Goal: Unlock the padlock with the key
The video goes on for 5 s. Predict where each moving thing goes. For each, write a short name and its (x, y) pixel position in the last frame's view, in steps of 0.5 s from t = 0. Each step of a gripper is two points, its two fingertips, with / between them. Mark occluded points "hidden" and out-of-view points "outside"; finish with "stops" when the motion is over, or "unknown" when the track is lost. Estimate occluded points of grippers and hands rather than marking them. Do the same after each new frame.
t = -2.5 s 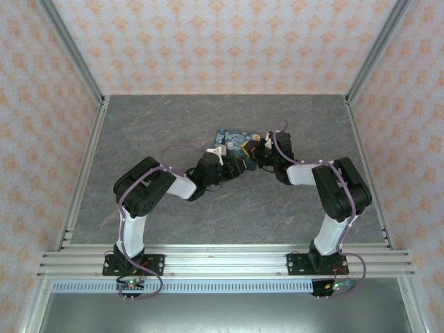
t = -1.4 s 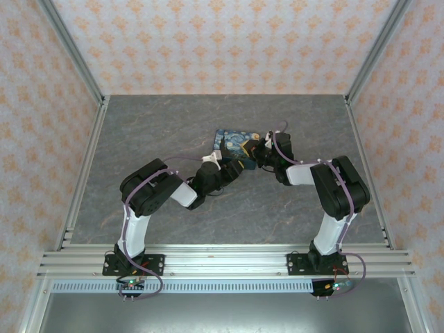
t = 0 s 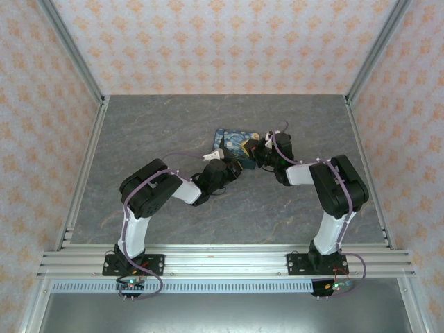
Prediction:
small metal key: hidden hidden hidden hidden (249, 182) (249, 180) (249, 177) (248, 174) stops
robot's right gripper: (242, 145)/(242, 145) (242, 145)/(242, 145) (243, 144)/(243, 144) (250, 150)/(250, 150) (253, 181)/(253, 181) (254, 182)/(254, 182) (254, 178)/(254, 178) (251, 176)/(251, 176) (251, 176)/(251, 176) (249, 174)/(249, 174) (248, 173)/(248, 173)

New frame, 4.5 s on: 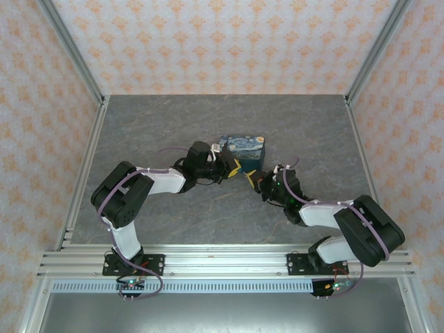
blue Starry Night box: (242, 153) (242, 153) (240, 152) (239, 151) (237, 150) (236, 150) (235, 150) (235, 151) (234, 152) stops
robot's left gripper: (239, 168)/(240, 167) (239, 168)/(240, 167) (239, 168)/(239, 167) (238, 167)/(238, 166) (237, 165)/(237, 164) (237, 164)/(237, 163) (235, 165)/(236, 164) (235, 168)/(235, 167) (234, 172)/(235, 171) (234, 174)/(234, 173) (234, 176)/(235, 175)
robot's right gripper: (249, 174)/(249, 174) (248, 173)/(248, 173) (247, 172)/(247, 172) (246, 171)/(246, 171) (244, 168)/(244, 168) (242, 165)/(242, 165) (241, 166)/(241, 166) (240, 168)/(240, 170) (241, 164)/(244, 176) (246, 171)/(254, 178) (239, 184)/(248, 184)

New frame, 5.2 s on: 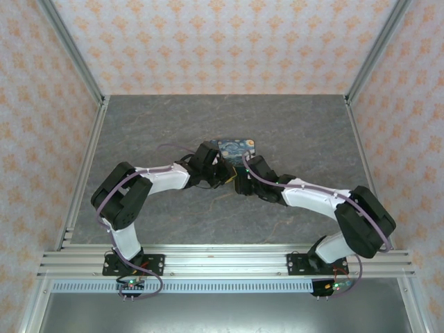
small metal key: hidden hidden hidden hidden hidden (241, 182) (238, 182) (235, 181) (233, 180) (232, 180) hidden
robot's left gripper: (234, 176)/(235, 175) (235, 176)/(236, 176) (235, 176)/(236, 175) (235, 176)/(236, 175) (235, 175)/(236, 174) (234, 177)/(235, 176) (226, 184)/(236, 178) (213, 180)/(229, 172) (205, 168)/(222, 158) (207, 160)/(224, 151) (205, 161)/(222, 152)
robot's right gripper: (238, 184)/(247, 183) (239, 184)/(247, 181) (238, 182)/(245, 179) (238, 181)/(242, 180) (240, 180)/(241, 180) (246, 175)/(258, 174) (240, 178)/(251, 182) (240, 168)/(251, 173) (238, 160)/(248, 165) (236, 170)/(247, 173) (232, 171)/(244, 173)

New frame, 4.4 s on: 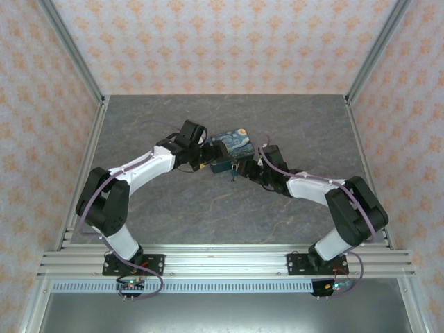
robot's left gripper: (207, 162)/(224, 153) (205, 161)/(222, 152) (205, 162)/(223, 153) (204, 161)/(221, 152) (203, 161)/(221, 152) (198, 163)/(216, 155) stops
robot's right gripper: (239, 168)/(249, 172) (232, 171)/(245, 173) (229, 172)/(241, 172) (233, 175)/(241, 175) (237, 174)/(238, 174) (238, 174)/(238, 174) (243, 179)/(243, 179) (238, 173)/(245, 175) (234, 172)/(242, 174) (234, 170)/(243, 172) (241, 168)/(250, 171)

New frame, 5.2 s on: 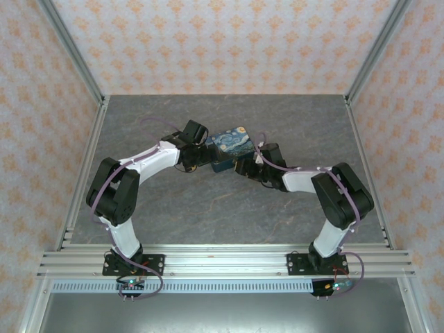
blue Starry Night box: (231, 149) (231, 149) (231, 149) (231, 149) (231, 149) (233, 146) (236, 143) stops
robot's left gripper: (197, 165)/(215, 157) (197, 165)/(215, 157) (197, 165)/(215, 158) (197, 165)/(215, 158) (197, 164)/(216, 157) (205, 153)/(223, 146) (214, 141)/(232, 134) (203, 141)/(221, 133) (195, 142)/(212, 132) stops
robot's right gripper: (237, 167)/(246, 170) (238, 164)/(245, 167) (231, 174)/(238, 177) (234, 169)/(243, 173) (230, 170)/(240, 174) (238, 163)/(248, 168) (241, 163)/(251, 169) (228, 161)/(239, 166) (229, 166)/(238, 170) (230, 167)/(233, 168) (234, 171)/(234, 171)

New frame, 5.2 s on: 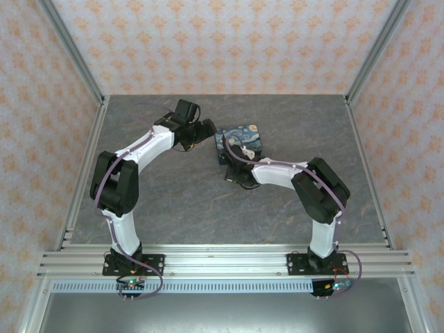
blue Starry Night box: (239, 144) (241, 153) (241, 154) (241, 154) (241, 154) (241, 154) (241, 154) (242, 152) (243, 149) stops
small blue padlock: hidden hidden (245, 175) (245, 175) (245, 175) (245, 175) (246, 174) (247, 173) (250, 167) (258, 158) hidden
small metal key: (230, 180) (237, 189) (239, 187) (239, 187) (239, 187) (239, 187) (240, 186) (242, 183) (246, 175) hidden hidden
robot's left gripper: (195, 141)/(212, 131) (195, 145)/(212, 135) (197, 149)/(214, 140) (205, 153)/(222, 145) (207, 156)/(225, 149) (207, 156)/(225, 149) (207, 161)/(227, 156) (209, 160)/(228, 156) (212, 158)/(230, 155) stops
robot's right gripper: (237, 175)/(237, 175) (243, 185)/(243, 185) (250, 173)/(259, 178) (246, 175)/(254, 180) (242, 177)/(249, 181) (244, 178)/(249, 180) (245, 178)/(248, 179) (246, 178)/(246, 178) (250, 169)/(250, 169) (262, 157)/(262, 157) (272, 177)/(272, 177)

